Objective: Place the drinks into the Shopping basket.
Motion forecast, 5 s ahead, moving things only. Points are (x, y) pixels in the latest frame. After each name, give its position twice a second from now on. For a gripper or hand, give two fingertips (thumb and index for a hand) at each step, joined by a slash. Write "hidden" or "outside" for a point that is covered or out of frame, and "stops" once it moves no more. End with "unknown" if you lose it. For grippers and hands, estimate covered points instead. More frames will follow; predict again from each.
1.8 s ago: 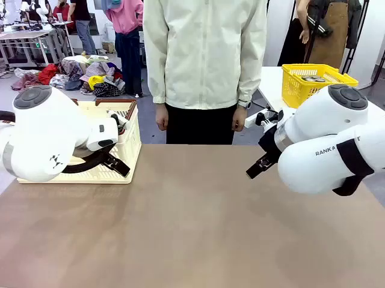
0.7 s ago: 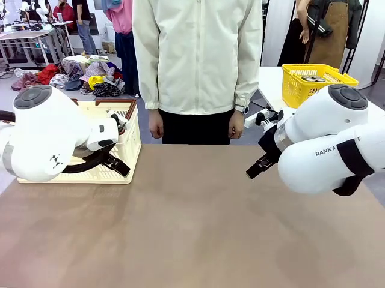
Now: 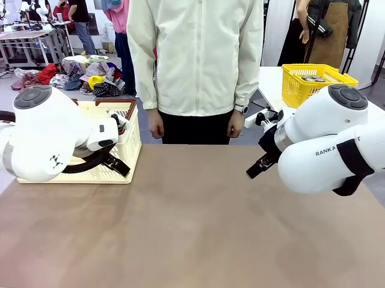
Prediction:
green soda can: (315, 92) (315, 92) (315, 92) (315, 92) (315, 92) (315, 92) (315, 92) (317, 85) (328, 32) (264, 140) (210, 215)
hand on the left: (162, 134)/(159, 138) (159, 136)/(156, 139) (160, 136)/(156, 139) (161, 137)/(157, 140) (164, 138)/(161, 142) (180, 141)/(176, 145) (200, 139)/(197, 145) (189, 138)/(185, 144) (185, 140)/(180, 145) (160, 126)/(157, 129) (161, 106)/(159, 109)
hand on the right: (229, 134)/(232, 137) (227, 135)/(231, 139) (227, 136)/(230, 139) (227, 136)/(231, 140) (230, 135)/(233, 138) (249, 112)/(252, 114) (308, 64)/(316, 61) (314, 75)/(323, 73) (328, 18)/(340, 21) (250, 135)/(261, 146) (196, 213)/(192, 229)
robot's left gripper: (126, 176)/(107, 163) (139, 195)/(119, 186) (89, 128)/(84, 140) outside outside outside stops
robot's right gripper: (268, 161)/(249, 174) (263, 181)/(242, 187) (305, 142)/(304, 119) outside outside outside stops

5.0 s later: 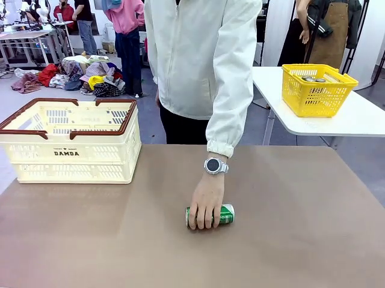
hand on the left: (161, 106)/(159, 109) (158, 110)/(155, 114) (163, 124)/(161, 127) (164, 124)/(162, 127) (165, 125)/(162, 128) (164, 126)/(161, 130) (161, 130)/(158, 134) (160, 131)/(156, 135) stops
hand on the right: (196, 213)/(192, 229) (205, 207)/(202, 217) (232, 133)/(238, 134) (235, 130)/(239, 133) (237, 127)/(240, 131) (236, 128)/(239, 132) (232, 134)/(235, 138) (227, 134)/(230, 138) stops
robot's left gripper: outside outside outside outside outside (65, 168)/(65, 177) (172, 241)/(155, 233) (151, 228)/(137, 223) (158, 194)/(150, 180) (198, 185)/(191, 170) (203, 192)/(198, 173)

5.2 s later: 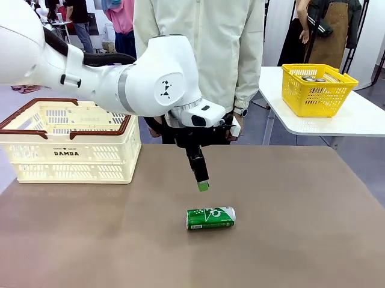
green soda can: (211, 218) (211, 218) (211, 218) (211, 218) (211, 218) (210, 211) (209, 204) (209, 190) (208, 172) (208, 154) (159, 105)
robot's left gripper: (204, 190)/(198, 171) (215, 210)/(212, 186) (209, 230)/(208, 204) (211, 231)/(209, 208) (211, 232)/(209, 210) (211, 230)/(210, 216) (210, 228)/(209, 215) (204, 189)/(203, 175) (205, 164)/(206, 151) (206, 169)/(208, 156) (159, 104)/(164, 93)

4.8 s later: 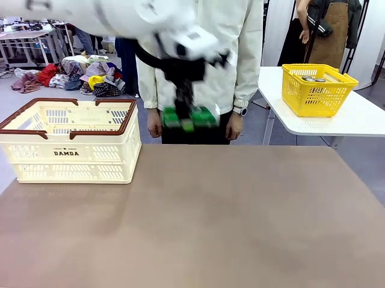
green soda can: (191, 117) (112, 87) (67, 72) (63, 76) (79, 95) (85, 124) (87, 136) (89, 146) (91, 152) stops
robot's left gripper: (193, 135)/(195, 123) (104, 89)/(114, 80) (60, 86)/(68, 76) (64, 92)/(72, 83) (79, 106)/(85, 97) (86, 133)/(92, 125) (88, 150)/(92, 142) (89, 154)/(93, 147) (86, 153)/(93, 142) (81, 146)/(90, 135) (57, 99)/(76, 95)

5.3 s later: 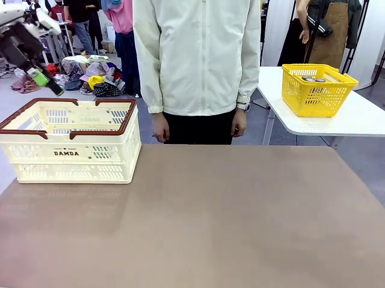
green soda can: (306, 92) (306, 88) (306, 84) (306, 80) (275, 89) (258, 111) (260, 152) (262, 193) (262, 209) stops
hand on the left: (167, 138)/(163, 142) (175, 137)/(171, 142) (183, 137)/(179, 143) (191, 136)/(187, 143) (169, 134)/(166, 138) (156, 130)/(153, 134) (157, 126)/(154, 130) (157, 122)/(154, 125) (162, 122)/(159, 125) (169, 125)/(166, 128) (169, 126)/(166, 130)
hand on the right: (232, 134)/(235, 137) (255, 114)/(261, 115) (279, 95)/(287, 92) (302, 75)/(313, 70) (267, 89)/(280, 83) (245, 104)/(257, 100) (242, 121)/(251, 120) (239, 138)/(245, 141) (237, 142)/(242, 146) (235, 136)/(240, 140) (238, 130)/(241, 134)
robot's left gripper: (46, 86)/(63, 94) (17, 83)/(40, 99) (19, 105)/(43, 114) stops
robot's right gripper: outside outside outside outside outside outside outside outside outside (362, 146)/(356, 117) (282, 183)/(253, 173)

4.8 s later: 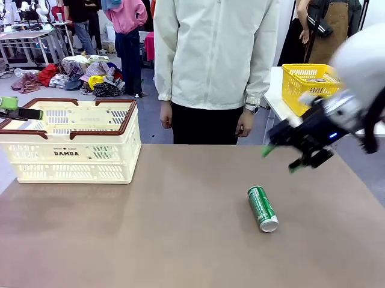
green soda can: (263, 209) (263, 209) (263, 209) (263, 209) (263, 209) (272, 209) (295, 210) (341, 206) (378, 191) (369, 188) (375, 176)
blue drink can: (319, 95) hidden hidden hidden (324, 69) (311, 74) (276, 110) (250, 134) (233, 138) (197, 189) (195, 191)
hand on the left: (170, 125)/(168, 128) (167, 129)/(164, 133) (172, 134)/(168, 139) (170, 134)/(166, 138) (168, 134)/(164, 138) (166, 134)/(162, 138) (164, 133)/(161, 137) (162, 133)/(159, 136) (159, 130)/(155, 133) (154, 122)/(151, 125) (157, 127)/(154, 131)
hand on the right: (236, 133)/(240, 136) (241, 127)/(244, 131) (312, 62)/(321, 61) (320, 67)/(329, 62) (322, 63)/(333, 57) (306, 66)/(319, 63) (272, 100)/(284, 101) (246, 123)/(258, 128) (228, 124)/(241, 131) (197, 161)/(204, 177) (213, 145)/(217, 156)
robot's right gripper: (291, 165)/(267, 147) (283, 183)/(254, 173) (286, 192)/(256, 188) (283, 205)/(254, 203) (277, 215)/(249, 212) (270, 214)/(251, 213) (270, 216)/(258, 215) (326, 219)/(312, 218) (377, 218)/(363, 214) (361, 207)/(347, 204) (368, 189)/(354, 184)

